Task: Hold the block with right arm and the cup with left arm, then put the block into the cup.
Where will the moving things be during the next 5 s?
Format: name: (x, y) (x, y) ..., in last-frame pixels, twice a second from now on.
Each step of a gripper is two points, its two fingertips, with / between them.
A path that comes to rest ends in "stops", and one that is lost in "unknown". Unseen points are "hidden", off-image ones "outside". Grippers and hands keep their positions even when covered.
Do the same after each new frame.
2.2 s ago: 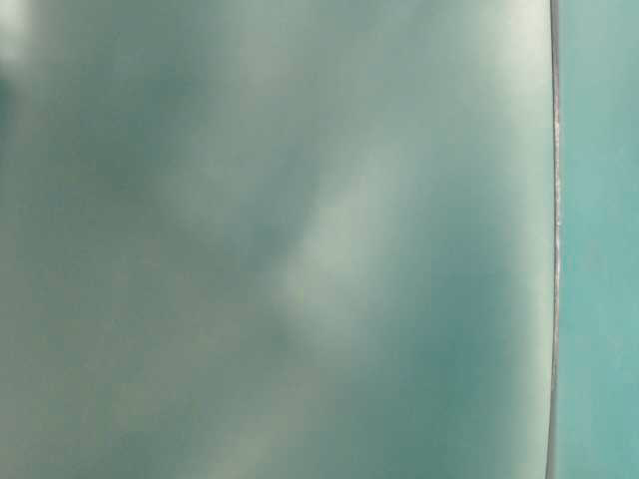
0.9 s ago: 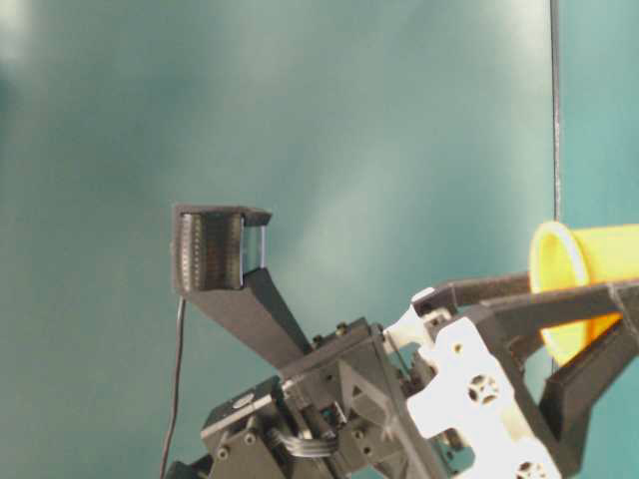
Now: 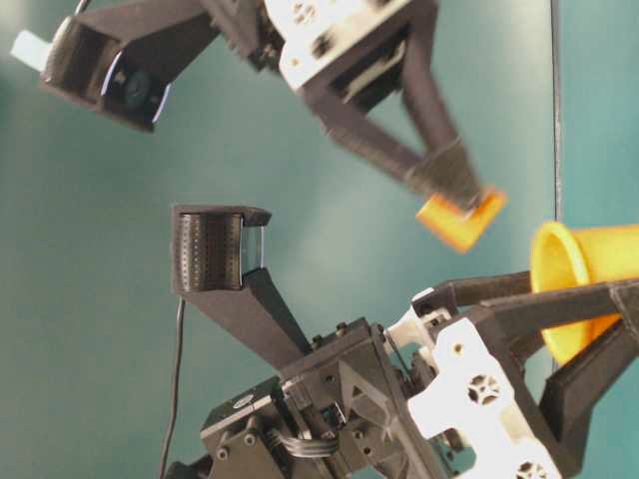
yellow cup: (595, 285) (588, 269) (584, 257) stops
orange block: (461, 214) (457, 260) hidden hidden hidden hidden hidden hidden hidden hidden hidden
left gripper: (472, 207)/(465, 204) (470, 260)/(463, 253) (494, 244)/(487, 247) (496, 244)/(489, 247) (505, 238)/(497, 242) (508, 236)/(500, 241) (484, 252)/(476, 256) (466, 238)/(457, 243) (445, 182)/(434, 189) (363, 62)/(352, 67) (313, 15)/(303, 20)
right gripper: (637, 300)/(612, 282) (637, 279)/(600, 266) (637, 265)/(593, 256) stops

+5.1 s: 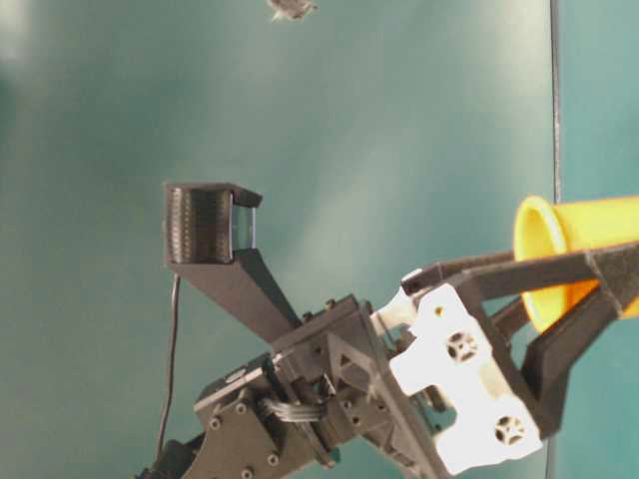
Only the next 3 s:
left gripper: (305, 10)/(295, 15) (318, 9)/(307, 14) (346, 36)/(335, 42) (373, 41)/(363, 48) (366, 47)/(356, 54) (332, 68)/(321, 75) (309, 81)/(298, 88)

